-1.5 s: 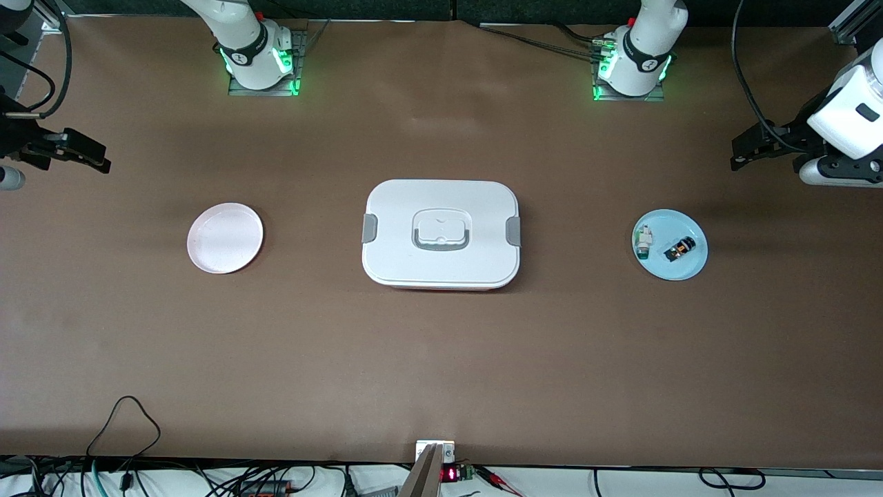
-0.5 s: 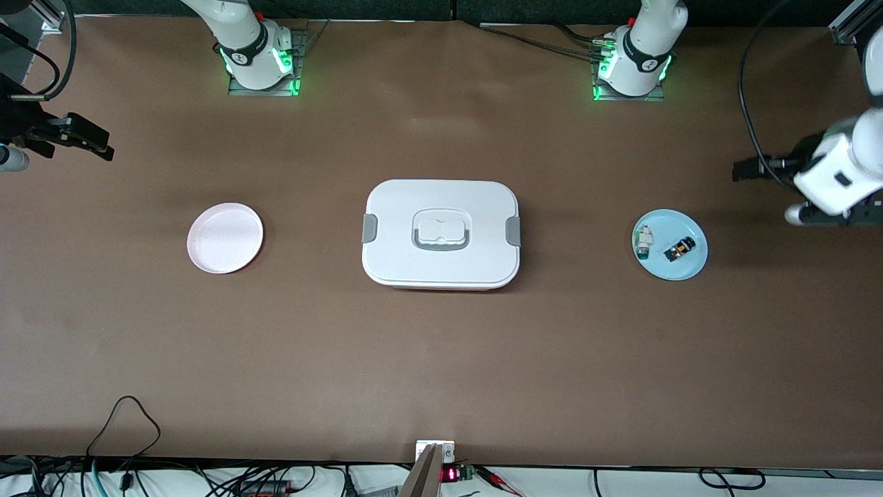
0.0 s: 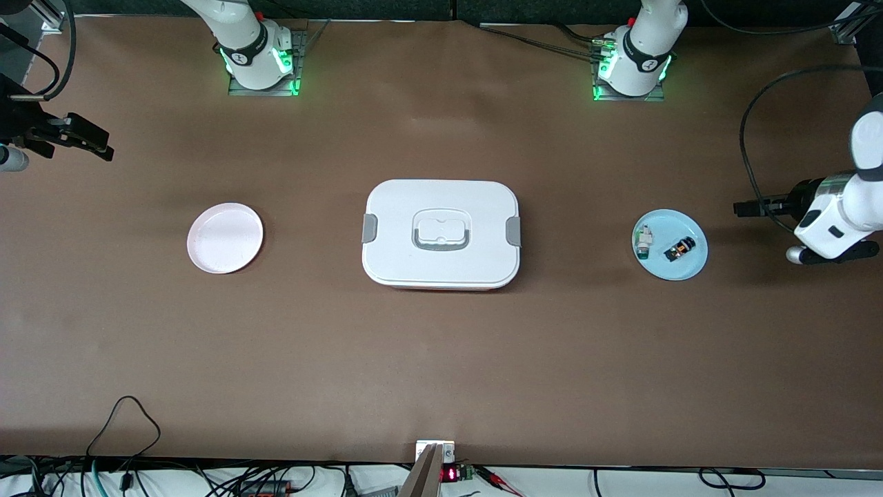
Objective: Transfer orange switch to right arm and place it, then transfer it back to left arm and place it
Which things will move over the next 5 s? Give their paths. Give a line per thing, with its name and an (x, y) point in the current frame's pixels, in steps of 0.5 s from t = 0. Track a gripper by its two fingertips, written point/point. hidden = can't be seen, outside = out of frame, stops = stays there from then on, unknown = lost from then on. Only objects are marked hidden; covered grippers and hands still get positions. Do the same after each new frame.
orange and black switch: (680, 248) (680, 248) (680, 248) (680, 248) (679, 248) (678, 248) (678, 247) (683, 237) (661, 215) (611, 165) (571, 108)
robot's left gripper: (736, 208)/(780, 202) (719, 238)/(755, 218) (682, 262)/(709, 239) (670, 256)/(699, 238) (665, 253)/(695, 239) (665, 253)/(695, 240) (668, 251)/(692, 242) (675, 237)/(700, 226) (650, 210)/(677, 194) (598, 162)/(626, 139) (553, 115)/(580, 83)
robot's right gripper: (54, 153)/(108, 156) (53, 153)/(107, 156) (53, 153)/(107, 156) (55, 155)/(109, 158) (64, 161)/(117, 163) (75, 162)/(128, 163) (92, 164)/(144, 163) (120, 171)/(171, 167) (169, 170)/(210, 162) (237, 175)/(256, 162) (283, 191)/(285, 178)

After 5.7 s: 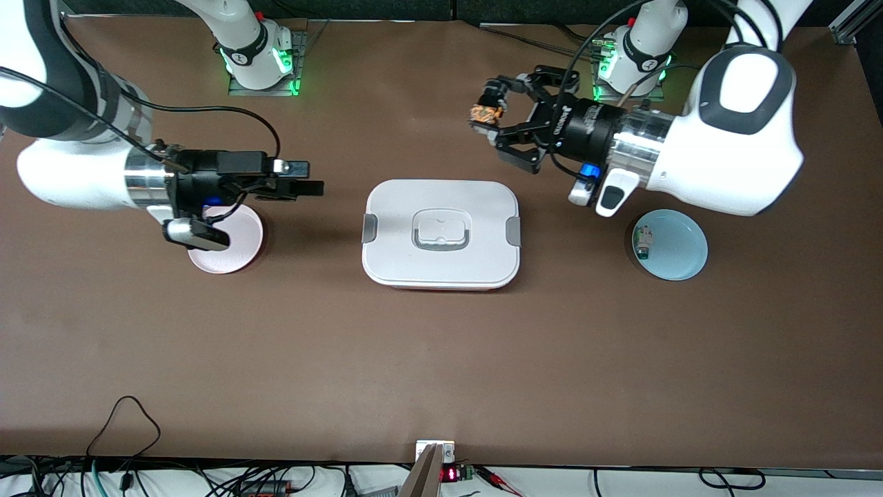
orange and black switch: (488, 106) (462, 121) (450, 127) stops
robot's left gripper: (475, 123)/(496, 83) (449, 137)/(467, 95) (439, 146)/(454, 102) (439, 147)/(454, 104) stops
robot's right gripper: (325, 187)/(313, 170) (362, 169)/(351, 151) (398, 160)/(388, 139) (416, 153)/(405, 132) (432, 146)/(418, 123) (439, 151)/(423, 128) (445, 165)/(431, 144) (458, 173)/(446, 152) (463, 170)/(455, 151) stops

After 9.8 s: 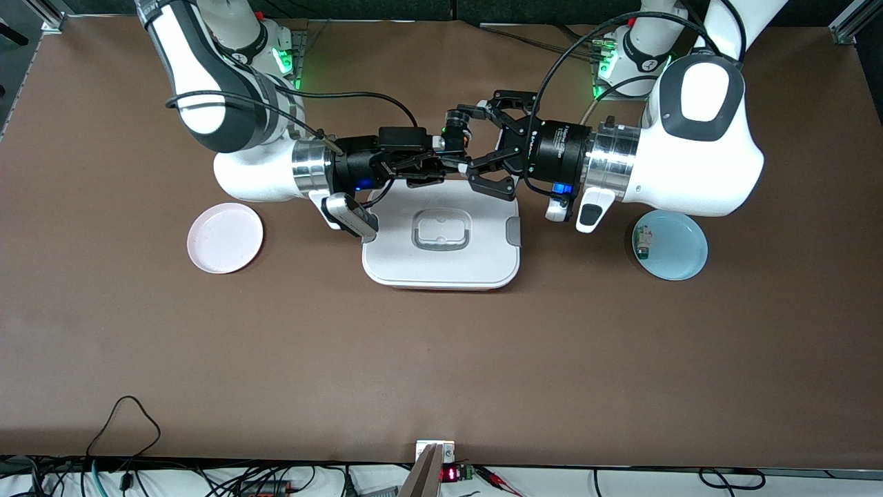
orange and black switch: (454, 135) (454, 134) (454, 134) (454, 135) (453, 135) (439, 135) (401, 144) (329, 171) (257, 189) (207, 203) (199, 216)
robot's left gripper: (443, 156)/(457, 112) (442, 155)/(456, 111) (442, 155)/(456, 111) (447, 164)/(464, 106) (447, 164)/(465, 106) (474, 151)/(498, 98) (565, 149)/(598, 120) (621, 158)/(669, 151) (653, 169)/(708, 171) (655, 161)/(710, 160) (690, 162)/(744, 155)
robot's right gripper: (472, 162)/(466, 144) (472, 154)/(468, 143) (472, 154)/(468, 143) (471, 155)/(468, 145) (471, 155)/(468, 145) (456, 155)/(452, 144) (420, 158)/(417, 146) (343, 184)/(344, 173) (268, 209)/(274, 197) (205, 225)/(211, 212) (204, 245)/(207, 231)

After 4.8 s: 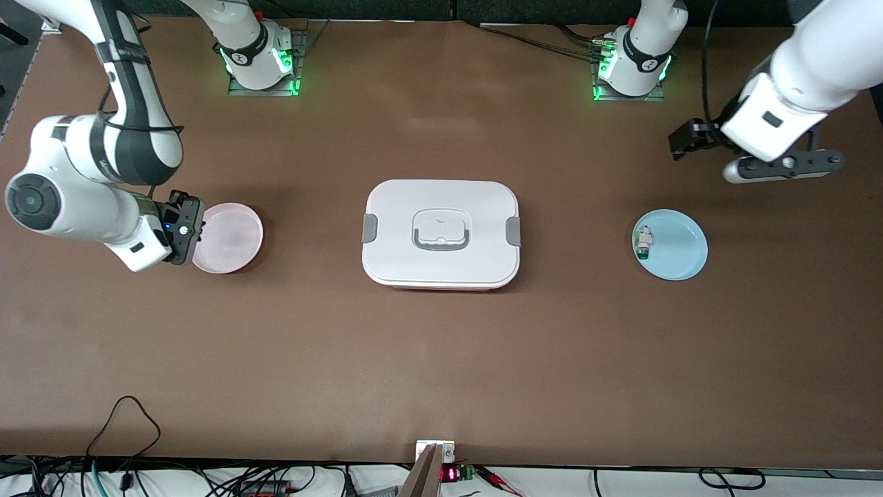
orange and black switch: (192, 214) (207, 219) (221, 224) (225, 229) stops
robot's left gripper: (676, 155)/(730, 150) (696, 168)/(750, 160) (691, 170)/(742, 163) (692, 180)/(742, 173) (694, 177)/(745, 169) stops
robot's right gripper: (195, 238)/(199, 224) (215, 243)/(217, 231) (225, 240)/(227, 228) (228, 243)/(231, 231) (223, 253)/(231, 222) (195, 265)/(212, 230) (166, 259)/(204, 233) (167, 210)/(210, 205) (90, 202)/(144, 205) (45, 192)/(98, 202) (51, 195)/(103, 201)

